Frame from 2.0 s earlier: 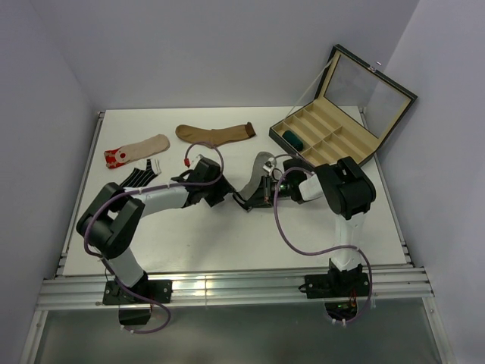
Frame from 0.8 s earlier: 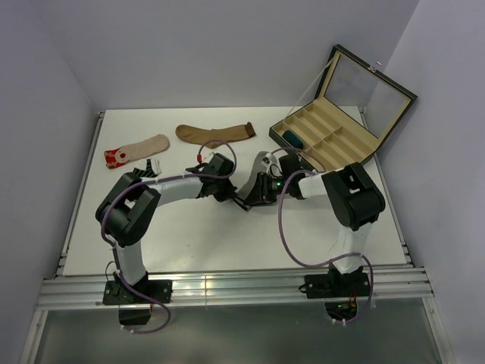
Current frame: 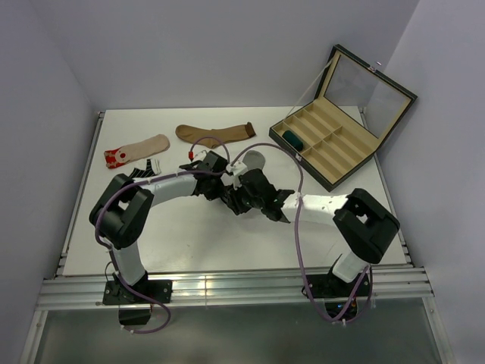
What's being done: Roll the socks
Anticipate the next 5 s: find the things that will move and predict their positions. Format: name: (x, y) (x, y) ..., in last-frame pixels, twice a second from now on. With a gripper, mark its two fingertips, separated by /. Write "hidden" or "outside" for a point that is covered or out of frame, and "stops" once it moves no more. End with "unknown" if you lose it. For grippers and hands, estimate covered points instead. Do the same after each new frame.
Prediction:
robot's left gripper: (222, 194)/(222, 194) (222, 194)/(222, 194) (211, 200)/(223, 191) (213, 199)/(225, 189) (221, 198)/(229, 192) (224, 195)/(228, 193) (223, 196)/(228, 193) (219, 198)/(230, 191) (211, 205)/(224, 196) stops
robot's right gripper: (228, 205)/(235, 199) (230, 205)/(233, 203) (232, 202)/(232, 202) (237, 202)/(237, 202) (238, 202)/(238, 202) (237, 198)/(243, 196) (231, 206)/(238, 200) stops

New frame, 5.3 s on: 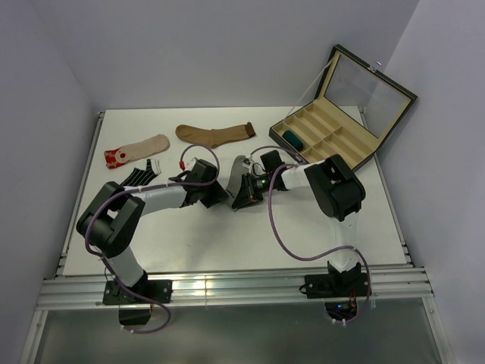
grey sock with black-striped cuff: (238, 181) (237, 181) (236, 180) (233, 181) (225, 188) (221, 194) (221, 195) (223, 195) (227, 194) stops
robot's left gripper: (218, 200)/(226, 194) (219, 199)/(227, 194) (220, 199)/(227, 194) (215, 199)/(226, 190) (200, 207)/(211, 198) (202, 205)/(212, 197) (203, 208)/(214, 198) (209, 212)/(214, 207) (214, 205)/(216, 204) (213, 204)/(215, 203) (209, 203)/(211, 202)
robot's right gripper: (233, 207)/(235, 208) (233, 192)/(240, 188) (232, 205)/(238, 199) (232, 202)/(232, 202) (226, 210)/(226, 210) (223, 215)/(224, 215) (223, 215)/(223, 215) (223, 214)/(223, 214) (226, 201)/(230, 200) (228, 193)/(232, 191) (230, 196)/(235, 194)

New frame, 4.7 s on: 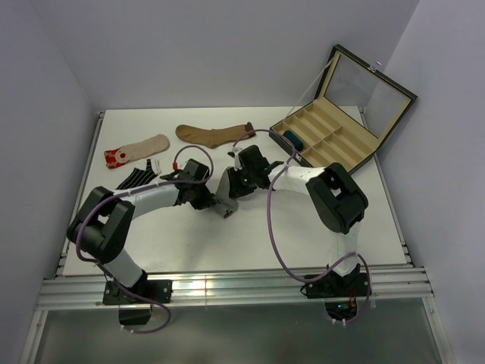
robot's left gripper: (211, 203)/(213, 202) (209, 204)/(211, 202) (211, 203)/(213, 202) (212, 202)/(214, 201) (208, 203)/(216, 198) (192, 206)/(206, 195) (200, 210)/(211, 199) (209, 206)/(212, 203) (213, 198)/(216, 196) (214, 197)/(217, 195) (209, 197)/(219, 193)
robot's right gripper: (230, 196)/(235, 194) (231, 196)/(237, 194) (217, 206)/(225, 197) (216, 216)/(223, 205) (221, 208)/(221, 208) (221, 209)/(221, 208) (220, 212)/(221, 211) (222, 211)/(225, 209) (219, 208)/(227, 197) (221, 214)/(227, 202) (224, 206)/(225, 206)

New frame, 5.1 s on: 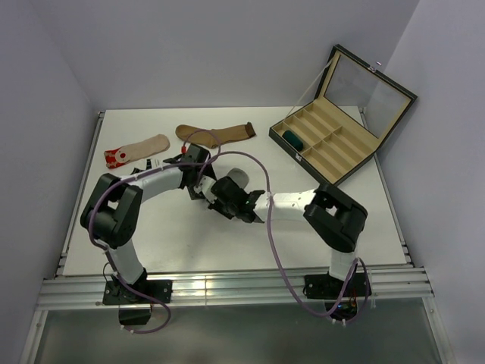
grey sock with black-striped cuff: (229, 187) (224, 198) (222, 200) (225, 200) (227, 197) (229, 194) (228, 193) (225, 196) (225, 201) (226, 201) (229, 200)
robot's left gripper: (205, 196)/(218, 191) (190, 198)/(204, 188) (202, 210)/(215, 200) (211, 205)/(215, 201) (216, 198)/(219, 196) (215, 197)/(219, 195) (215, 196)/(219, 195) (196, 195)/(213, 187) (194, 208)/(208, 197) (206, 207)/(218, 197) (215, 202)/(217, 200)
robot's right gripper: (224, 206)/(224, 206) (223, 211)/(223, 210) (223, 212)/(223, 212) (224, 210)/(225, 210) (223, 210)/(231, 199) (218, 216)/(225, 203) (223, 207)/(223, 206) (224, 206)/(225, 205) (225, 211)/(225, 211) (228, 211)/(228, 211) (229, 209)/(230, 208)

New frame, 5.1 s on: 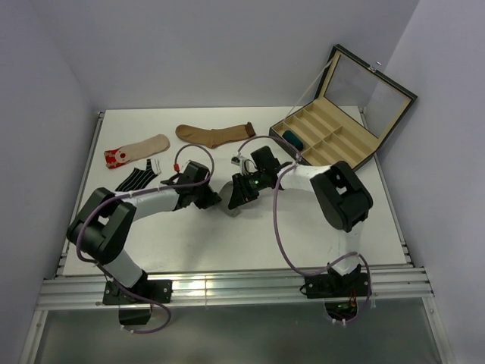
grey sock with black-striped cuff: (230, 199) (230, 197) (230, 195) (229, 195) (228, 194) (222, 200) (222, 205) (225, 206) (226, 204) (223, 203) (219, 202)
robot's left gripper: (216, 201)/(219, 199) (217, 198)/(220, 197) (217, 198)/(220, 196) (217, 198)/(220, 196) (216, 196)/(219, 195) (198, 199)/(212, 189) (202, 211)/(215, 200) (209, 210)/(216, 204) (214, 207)/(222, 202) (216, 205)/(224, 200) (216, 203)/(224, 197)
robot's right gripper: (230, 207)/(233, 205) (225, 205)/(233, 196) (224, 212)/(232, 203) (224, 213)/(233, 202) (225, 209)/(231, 202) (225, 213)/(230, 209) (222, 216)/(226, 215) (222, 216)/(226, 216) (228, 204)/(238, 196) (219, 217)/(229, 205) (223, 213)/(233, 202)

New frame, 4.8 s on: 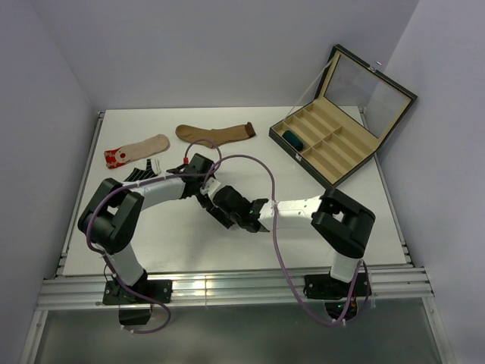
robot's left gripper: (216, 204)/(225, 199) (213, 199)/(223, 193) (196, 199)/(212, 187) (200, 214)/(214, 202) (210, 208)/(218, 201) (218, 203)/(224, 199) (219, 203)/(226, 199) (219, 203)/(226, 200) (212, 201)/(226, 194) (208, 204)/(221, 191) (217, 198)/(222, 194)
robot's right gripper: (223, 215)/(233, 203) (227, 203)/(227, 203) (224, 208)/(225, 207) (221, 213)/(223, 213) (222, 213)/(224, 213) (230, 206)/(240, 200) (220, 217)/(232, 202) (224, 218)/(232, 205) (228, 208)/(229, 206) stops

